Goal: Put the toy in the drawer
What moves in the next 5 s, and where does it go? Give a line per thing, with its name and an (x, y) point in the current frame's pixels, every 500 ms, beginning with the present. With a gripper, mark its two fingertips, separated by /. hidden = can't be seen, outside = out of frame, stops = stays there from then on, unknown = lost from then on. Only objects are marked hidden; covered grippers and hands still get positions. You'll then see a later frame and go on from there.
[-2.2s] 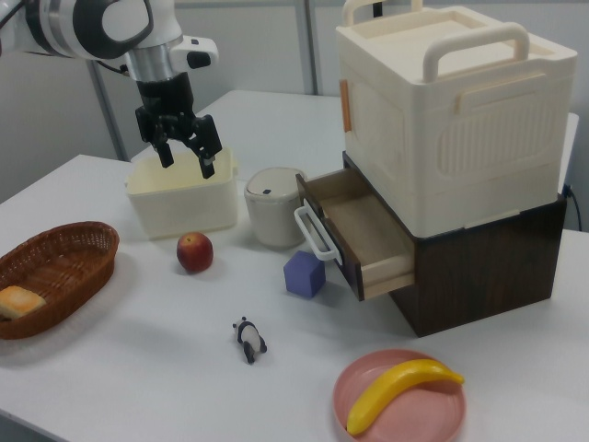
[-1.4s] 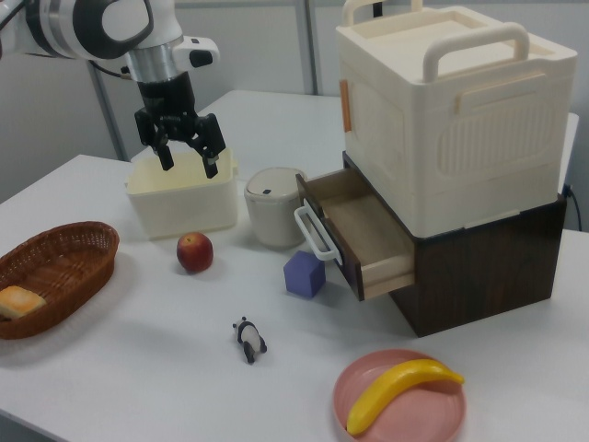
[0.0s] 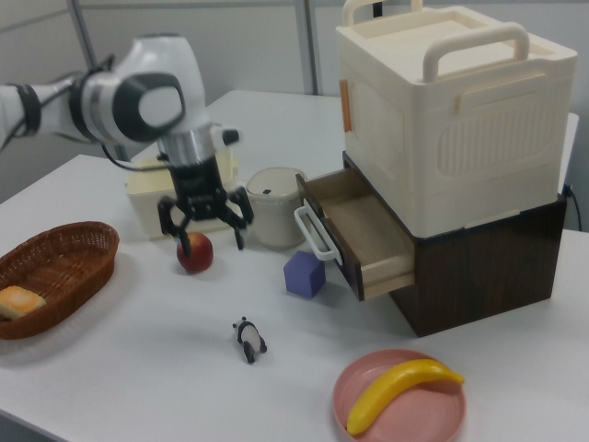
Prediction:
black and white panda toy: (250, 339) (250, 339) (250, 339) (250, 339) (250, 339) (254, 328) (258, 292) (260, 232) (279, 209) (306, 202) (333, 195)
black two-finger gripper: (188, 254)/(241, 249) (205, 288)/(258, 278) (223, 322)/(275, 308) (226, 343)/(276, 328) (236, 348)/(268, 338) (245, 337)/(268, 330) (249, 300)/(271, 295) (251, 240)/(273, 236) (271, 216)/(292, 215) (298, 207)/(318, 208) (324, 198)/(344, 202)

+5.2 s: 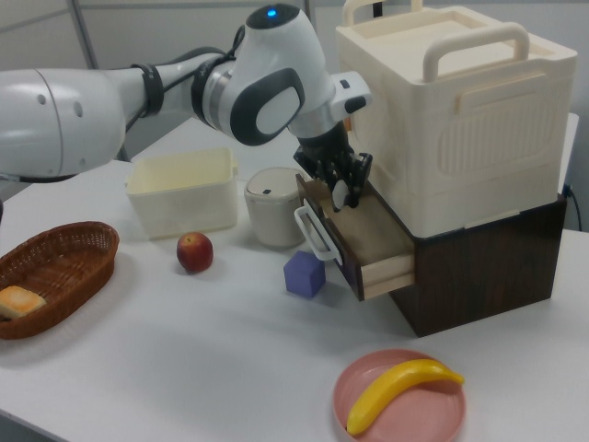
black and white panda toy: (342, 192) (348, 208) (354, 221) (359, 230) stops
black two-finger gripper: (334, 195)/(353, 200) (339, 210)/(359, 214) (342, 221)/(366, 225) (337, 221)/(376, 225) (319, 205)/(363, 211) (294, 182)/(337, 189) (243, 174)/(283, 184) (192, 166)/(228, 178) (195, 167)/(232, 179) stops

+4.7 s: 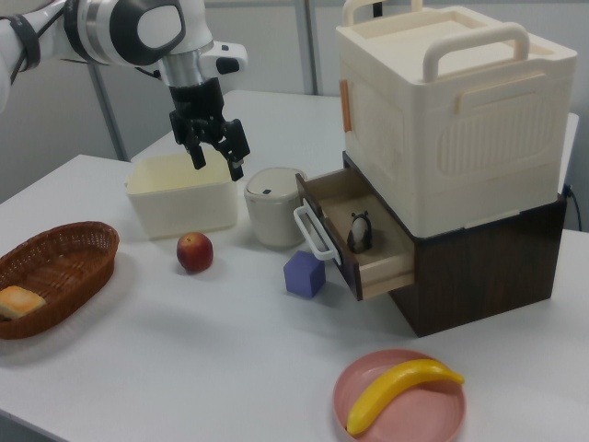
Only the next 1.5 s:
black two-finger gripper: (201, 168)/(237, 180) (196, 165)/(234, 177) (192, 163)/(231, 175) (187, 160)/(228, 173)

